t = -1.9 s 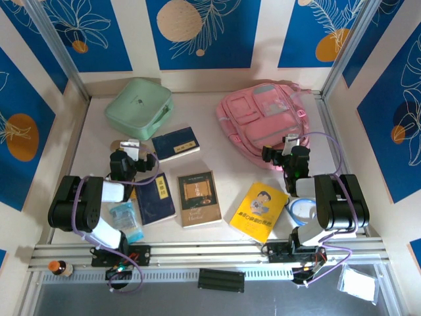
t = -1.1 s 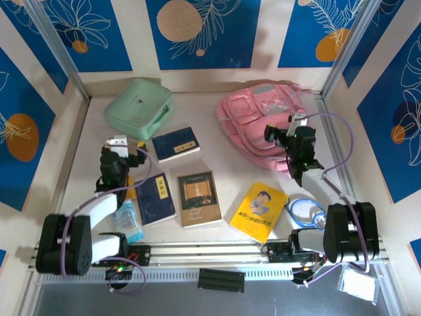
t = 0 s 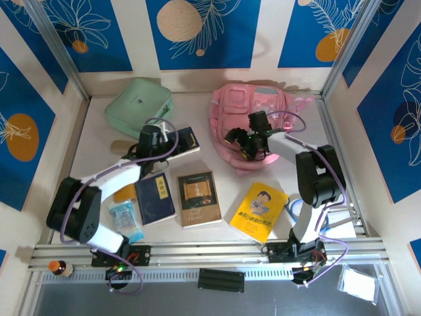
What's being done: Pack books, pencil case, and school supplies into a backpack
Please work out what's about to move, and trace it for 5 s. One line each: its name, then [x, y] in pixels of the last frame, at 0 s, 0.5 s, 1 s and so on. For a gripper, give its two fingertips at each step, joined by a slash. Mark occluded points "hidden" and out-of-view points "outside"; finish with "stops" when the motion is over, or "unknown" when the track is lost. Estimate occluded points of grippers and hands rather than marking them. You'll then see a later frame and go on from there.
pink backpack: [250, 125] [248, 125] [248, 125] [240, 125] [237, 125] [240, 124] [247, 124] [253, 125] [249, 125] [245, 125] [242, 125]
dark blue book with yellow label: [176, 144] [176, 144] [176, 144] [170, 143] [166, 142] stops
left gripper: [184, 146]/[164, 135] [209, 142]/[192, 140] [231, 147]/[210, 161] [215, 138]/[196, 149] [211, 137]/[192, 146] [222, 145]/[201, 155] [226, 145]/[206, 154] [230, 138]/[213, 144] [246, 141]/[233, 141] [263, 144]/[252, 138] [269, 144]/[260, 136]
right gripper: [226, 140]/[244, 157] [251, 124]/[266, 142] [258, 134]/[274, 151] [253, 133]/[268, 150] [255, 133]/[267, 148] [267, 136]/[274, 145] [276, 141]/[279, 146] [276, 146]/[279, 150] [272, 143]/[275, 147] [269, 140]/[271, 144] [267, 139]/[269, 143]

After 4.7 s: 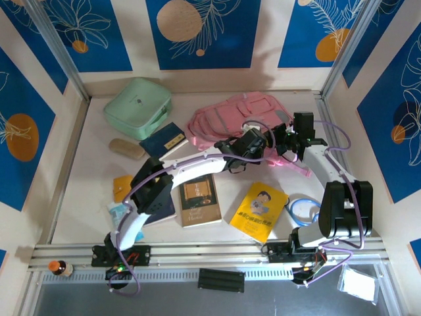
left gripper: [269, 145]/[260, 136] [269, 144]/[261, 137] [269, 143]/[262, 137] [268, 142]/[263, 138] [267, 141]/[264, 139] [267, 141]/[264, 139] [259, 142]/[257, 141] [229, 146]/[227, 144] [224, 144]/[222, 143] [221, 145]/[219, 144] [215, 149]/[213, 148]

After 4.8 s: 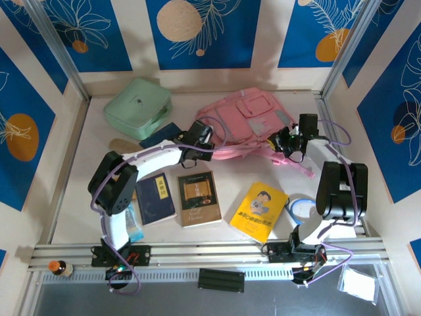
pink backpack: [247, 124] [247, 125] [247, 129] [232, 128] [230, 130] [231, 130] [232, 129] [234, 128] [238, 130] [243, 130] [245, 130]
left gripper: [213, 149]/[211, 147] [217, 150]/[215, 149] [226, 157]/[224, 157] [234, 163]/[232, 163] [239, 163]/[237, 162] [237, 163]/[235, 162] [227, 161]/[225, 161] [209, 156]/[207, 156] [215, 156]/[213, 155] [233, 161]/[231, 160] [238, 163]/[236, 163]
right gripper: [268, 141]/[270, 145] [274, 133]/[281, 149] [255, 151]/[266, 168] [254, 140]/[261, 153] [255, 146]/[262, 161] [251, 152]/[256, 160] [251, 153]/[254, 157] [259, 146]/[261, 150] [266, 138]/[273, 147] [265, 144]/[275, 161] [259, 155]/[270, 176]

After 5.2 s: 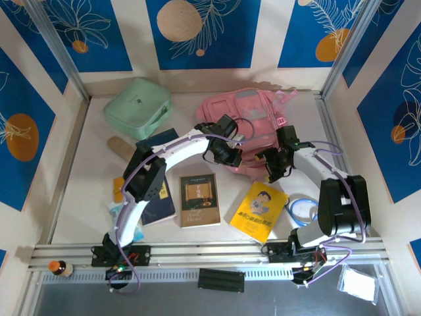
pink backpack: [245, 130] [244, 130] [244, 129] [243, 128] [239, 125] [236, 124] stops
brown and black book: [199, 200] [199, 200] [199, 200] [199, 200] [199, 200] [199, 200] [199, 200] [201, 194] [202, 187] stops
left gripper: [238, 163]/[236, 163] [234, 165]/[232, 164] [224, 160]/[222, 160] [208, 145]/[206, 145] [202, 133]/[198, 133] [195, 136]/[186, 137] [184, 152]/[169, 154] [183, 158]/[166, 161] [185, 165]/[168, 170] [187, 177]/[170, 186] [188, 180]/[173, 189]
right gripper: [257, 158]/[268, 180] [258, 161]/[265, 173] [260, 162]/[263, 167] [258, 158]/[261, 162] [243, 154]/[248, 162] [225, 160]/[231, 171] [210, 176]/[214, 186] [204, 173]/[207, 182] [204, 167]/[207, 175] [208, 166]/[210, 175] [209, 166]/[211, 175]

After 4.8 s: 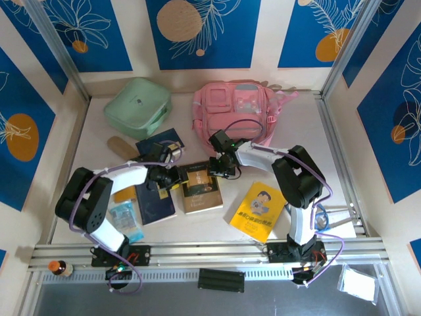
brown and black book: [201, 187] [203, 187] [205, 186] [206, 184] [202, 175] [202, 133] [206, 113] [212, 105] [216, 103] [228, 108] [241, 112]
left gripper: [188, 180]/[172, 189] [189, 180]/[173, 189] [190, 178]/[176, 187] [193, 177]/[180, 185] [190, 167]/[184, 172] [189, 128]/[186, 133] [194, 111]/[191, 116] [200, 105]/[196, 112] [201, 103]/[197, 115] [206, 109]/[196, 120] [210, 115]/[196, 125]
right gripper: [209, 167]/[210, 175] [211, 166]/[213, 175] [212, 165]/[214, 174] [212, 164]/[215, 173] [213, 153]/[220, 162] [226, 134]/[235, 149] [228, 123]/[232, 143] [223, 117]/[223, 138] [231, 109]/[230, 127] [242, 114]/[242, 126] [252, 119]/[255, 126]

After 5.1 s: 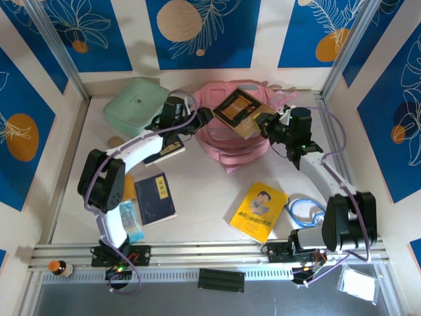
pink backpack: [234, 123] [234, 123] [214, 128] [214, 129] [214, 129] [213, 129] [215, 130] [218, 133] [221, 135] [223, 136] [224, 136]
brown and black book: [243, 113] [271, 134] [257, 138] [265, 137] [274, 137] [281, 135] [281, 136] [276, 138] [271, 140] [255, 138] [240, 136]
left gripper: [210, 117]/[196, 126] [223, 140]/[207, 145] [220, 165]/[206, 165] [223, 161]/[212, 161] [226, 156]/[219, 156] [226, 151]/[222, 150] [226, 144]/[223, 144] [226, 138]/[224, 138] [227, 132]/[225, 131] [229, 128]/[226, 128] [230, 128]/[227, 128]
right gripper: [255, 120]/[257, 126] [278, 136]/[281, 141] [265, 139]/[268, 144] [273, 139]/[275, 143] [280, 138]/[283, 143] [287, 138]/[290, 143] [288, 140]/[290, 145] [284, 144]/[286, 148] [280, 147]/[282, 151] [263, 145]/[266, 150] [248, 142]/[251, 147]

